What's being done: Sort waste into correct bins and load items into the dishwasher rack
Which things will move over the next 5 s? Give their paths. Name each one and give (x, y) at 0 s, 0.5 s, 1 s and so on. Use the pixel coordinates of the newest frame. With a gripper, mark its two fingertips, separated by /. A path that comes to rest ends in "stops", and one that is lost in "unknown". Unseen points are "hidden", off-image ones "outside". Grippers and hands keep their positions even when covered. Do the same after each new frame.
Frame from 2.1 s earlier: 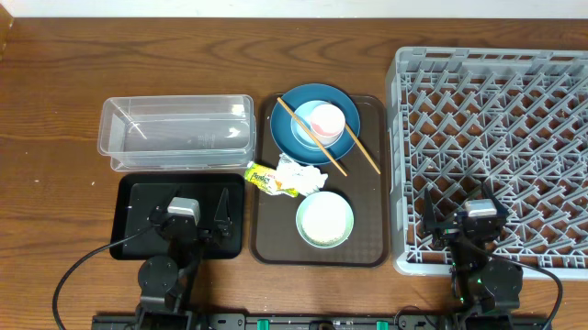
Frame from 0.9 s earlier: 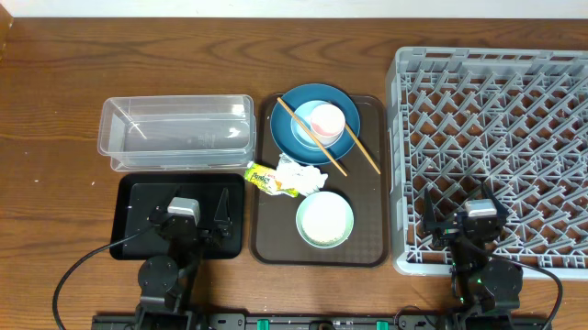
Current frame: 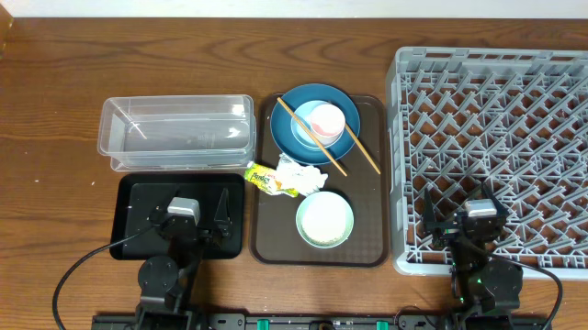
robot's left gripper: (186, 185)/(230, 192) (186, 185)/(230, 192) (201, 184)/(242, 196) (249, 189)/(275, 220) (279, 161)/(291, 180) (288, 185)/(307, 187) (282, 184)/(309, 187) (269, 171)/(297, 171) (281, 173)/(308, 173) (283, 178)/(311, 179) (300, 177)/(302, 177)

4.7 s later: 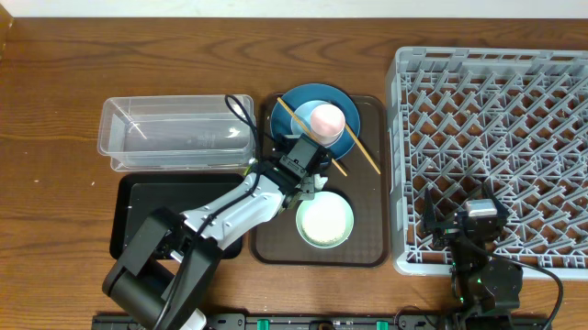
crumpled white napkin: (302, 176) (302, 162) hidden hidden (217, 133) stops
robot's left gripper: (288, 181)/(309, 181) (303, 166)/(304, 166) (244, 121)/(245, 120) (196, 120)/(199, 119) (179, 124)/(210, 109) (245, 183)/(277, 174) (263, 177)/(291, 164) (275, 165)/(294, 155) (268, 175)/(287, 165) (269, 175)/(285, 166) (290, 178)/(291, 177)

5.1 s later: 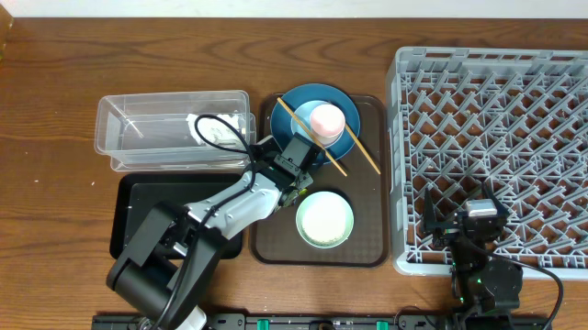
yellow-green snack wrapper: (278, 179) hidden hidden (222, 127) hidden (215, 135) (215, 135) hidden hidden hidden (220, 136)
robot's left gripper: (296, 180)/(296, 180) (283, 137)/(284, 136) (206, 105)/(207, 104) (212, 120)/(228, 104) (238, 126)/(241, 123) (238, 115)/(246, 112) (229, 121)/(252, 121) (249, 137)/(267, 140) (251, 145)/(265, 147) (245, 137)/(270, 139) (334, 211)/(354, 223)

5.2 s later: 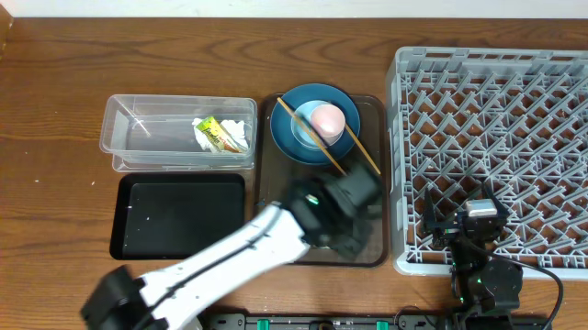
mint green bowl: (324, 219) (324, 219) (324, 219) (326, 219) (326, 220) (316, 215) (298, 208) (240, 199) (205, 195) (185, 186) (175, 185)
white rice: hidden (323, 221) (323, 221) (324, 222) (324, 222) (315, 218) (298, 211) (239, 204) (198, 201) (182, 219) (169, 227)
robot's left gripper: (348, 233)/(368, 247) (352, 236)/(367, 250) (358, 232)/(373, 244) (350, 223)/(363, 234) (354, 228)/(362, 234) (353, 236)/(353, 237) (337, 232)/(338, 233) (274, 198)/(275, 198) (217, 181)/(218, 181) (179, 174)/(179, 173) (166, 174)/(165, 173)

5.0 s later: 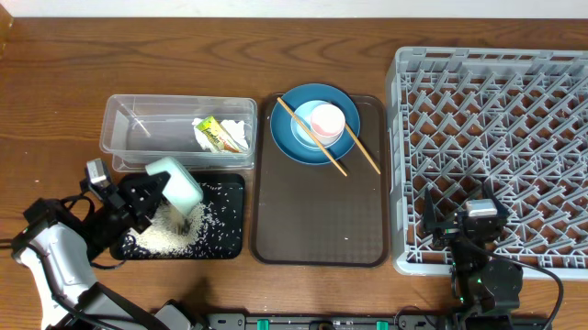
mint green bowl: (175, 185) (177, 187) (179, 184) (206, 184) (264, 198) (278, 212) (285, 214) stops
robot's left gripper: (166, 174)/(165, 173) (167, 174)/(166, 174) (167, 173)/(167, 173) (200, 164)/(200, 164) (288, 197)/(288, 197) (318, 213)/(319, 213) (309, 217)/(320, 219) (293, 178)/(311, 182) (179, 195)/(225, 189) stops
robot's right gripper: (427, 190)/(480, 185) (427, 190)/(480, 185) (427, 190)/(480, 185) (427, 190)/(480, 185) (427, 190)/(480, 185) (427, 190)/(480, 185) (427, 190)/(480, 185) (427, 190)/(480, 185) (418, 193)/(468, 185) (446, 186)/(505, 182) (411, 138)/(456, 140)

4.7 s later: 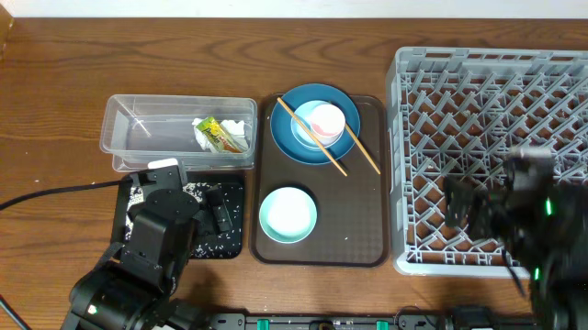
wooden chopstick: (355, 138) (355, 138) (355, 138) (355, 138) (357, 137) (387, 126) (417, 115) (418, 118) (415, 128) (413, 141) (413, 148)
robot's right gripper: (445, 177)/(502, 177) (393, 139)/(419, 139) (357, 162)/(379, 153) (365, 163)/(378, 157) (372, 163)/(372, 163) (385, 139)/(385, 139) (418, 138)/(418, 138) (420, 141)/(420, 141) (419, 152)/(419, 151) (413, 152)/(421, 151) (403, 154)/(414, 153)

